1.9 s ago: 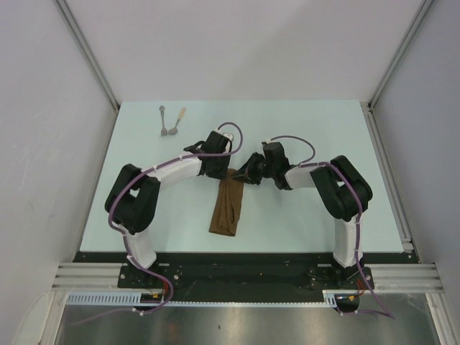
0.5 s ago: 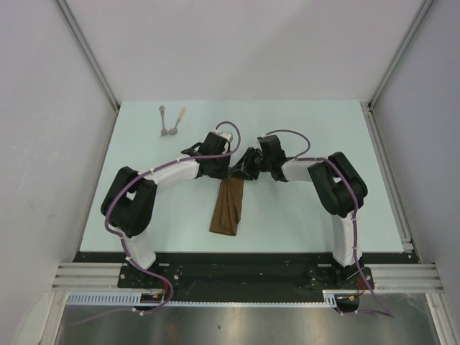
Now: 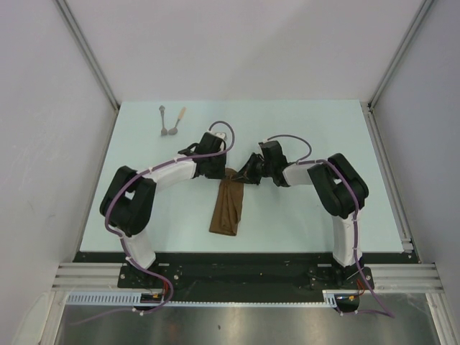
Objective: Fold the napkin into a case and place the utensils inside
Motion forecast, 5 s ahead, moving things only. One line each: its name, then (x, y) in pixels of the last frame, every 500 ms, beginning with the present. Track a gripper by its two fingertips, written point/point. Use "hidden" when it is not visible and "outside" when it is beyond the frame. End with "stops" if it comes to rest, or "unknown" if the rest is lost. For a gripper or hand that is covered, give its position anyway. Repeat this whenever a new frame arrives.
brown napkin: (228, 203) (230, 205) (230, 205) (228, 201) (227, 198) (227, 197) (227, 196) (227, 195) stops
robot's right gripper: (232, 179)/(232, 179) (228, 178)/(228, 178) (225, 180)/(225, 180) (228, 169)/(228, 169) (227, 171)/(227, 171) (226, 171)/(226, 171) (226, 171)/(226, 171) (226, 168)/(226, 168) stops

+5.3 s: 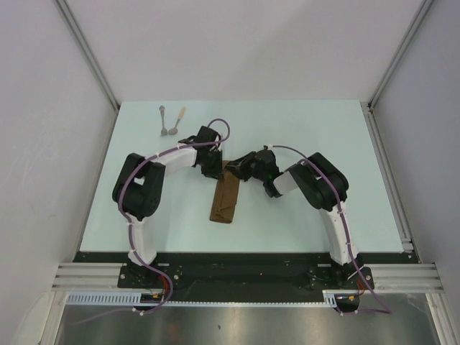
robot's left gripper: (220, 178)/(222, 178) (220, 178)/(221, 178) (220, 178)/(221, 178) (218, 179)/(222, 179) (216, 189)/(228, 188) (218, 196)/(221, 196) (216, 197)/(218, 197) (210, 196)/(214, 195) (212, 196)/(212, 196) (206, 194)/(211, 192) (209, 182)/(220, 179)
robot's right gripper: (226, 164)/(227, 166) (230, 169)/(232, 171) (231, 173)/(231, 173) (222, 171)/(222, 171) (224, 172)/(224, 172) (227, 169)/(229, 170) (234, 198)/(243, 199) (228, 202)/(232, 202) (212, 207)/(214, 208) (210, 216)/(210, 216) (213, 216)/(214, 216)

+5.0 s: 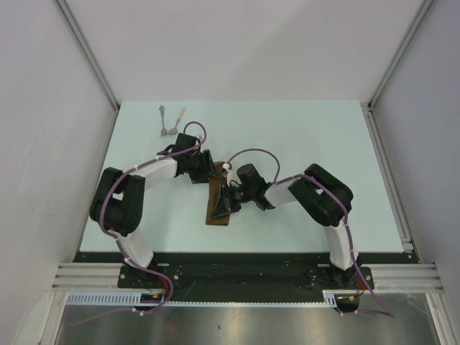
robot's left gripper: (209, 181)/(219, 178) (213, 186)/(217, 185) (212, 189)/(217, 187) (207, 176)/(213, 174) (210, 171)/(214, 170) (212, 171)/(212, 171) (216, 172)/(216, 172) (211, 173)/(220, 172) (168, 169)/(185, 161) (173, 178)/(189, 171) (172, 183)/(189, 176)
robot's right gripper: (213, 216)/(213, 216) (222, 216)/(222, 216) (237, 211)/(239, 211) (223, 180)/(224, 181) (220, 176)/(220, 176) (218, 177)/(218, 177) (217, 176)/(217, 176) (222, 172)/(224, 172) (207, 191)/(223, 190) (206, 204)/(223, 200) (209, 203)/(219, 201)

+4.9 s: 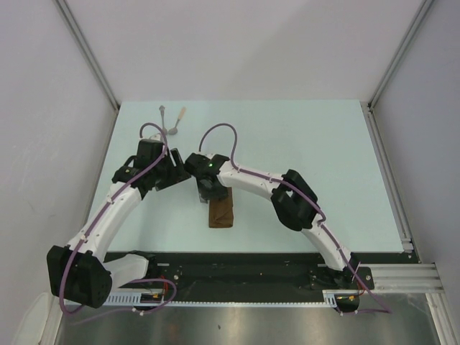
brown napkin: (221, 196) (221, 196) (215, 203) (206, 203) (220, 206) (231, 203) (231, 203) (231, 203) (231, 203) (231, 203) (255, 188)
robot's left gripper: (173, 182)/(189, 175) (163, 189)/(181, 179) (153, 189)/(171, 176) (163, 178)/(180, 169) (176, 176)/(192, 167) (208, 188)/(220, 184) (220, 184)/(227, 180) (213, 177)/(226, 171) (188, 162)/(202, 155) (183, 174)/(197, 167) (186, 175)/(199, 168)
robot's right gripper: (208, 202)/(220, 200) (214, 203)/(218, 202) (212, 205)/(212, 205) (204, 200)/(204, 200) (224, 207)/(224, 207) (242, 184)/(251, 186) (237, 226)/(241, 226) (240, 215)/(247, 214) (208, 229)/(216, 226) (209, 220)/(218, 218) (231, 192)/(240, 192)

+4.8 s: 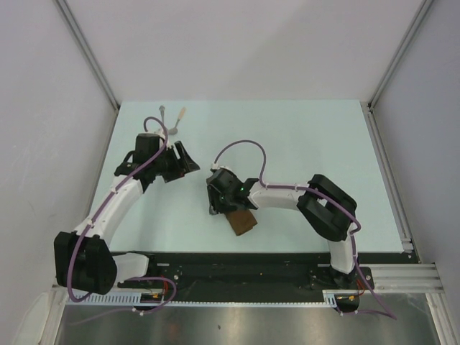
brown napkin: (231, 203) (287, 168) (303, 159) (303, 159) (307, 147) (311, 135) (316, 128) stops
robot's left gripper: (184, 174)/(198, 167) (189, 174)/(202, 168) (201, 174)/(214, 168) (211, 178)/(223, 172) (211, 178)/(224, 173) (211, 178)/(224, 172) (214, 179)/(226, 174) (212, 166)/(225, 158) (190, 132)/(204, 125) (172, 116)/(187, 113) (150, 142)/(161, 133)
robot's right gripper: (212, 211)/(221, 210) (269, 167)/(278, 168) (283, 153)/(293, 154) (296, 179)/(302, 181) (292, 189)/(297, 192) (303, 154)/(308, 156) (302, 146)/(307, 149) (302, 145)/(303, 147) (295, 136)/(302, 144) (272, 154)/(283, 159) (260, 163)/(272, 167)

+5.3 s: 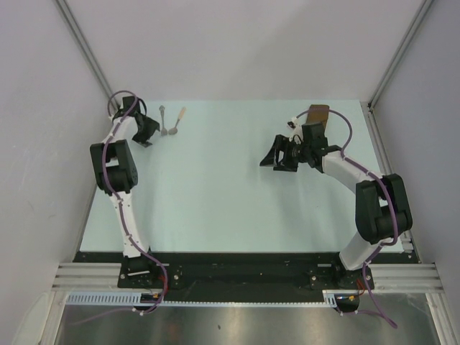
silver fork: (163, 122) (164, 120) (162, 125) (258, 157) (283, 170) (280, 174) (253, 198) (248, 199) (249, 194) (260, 182) (273, 171)
robot's left gripper: (152, 143)/(158, 131) (168, 138)/(168, 138) (168, 141)/(168, 141) (247, 180)/(247, 180) (268, 193)/(268, 193) (248, 188)/(258, 183) (244, 184)/(252, 181) (248, 177)/(248, 177) (248, 169)/(248, 169) (250, 166)/(250, 166) (248, 160)/(252, 159)
robot's right gripper: (261, 164)/(273, 168) (262, 166)/(274, 170) (254, 173)/(267, 176) (262, 177)/(273, 183) (272, 176)/(276, 178) (270, 184)/(270, 184) (248, 210)/(248, 210) (243, 214)/(245, 213) (249, 216)/(249, 216) (251, 217)/(251, 218) (256, 215)/(256, 215)

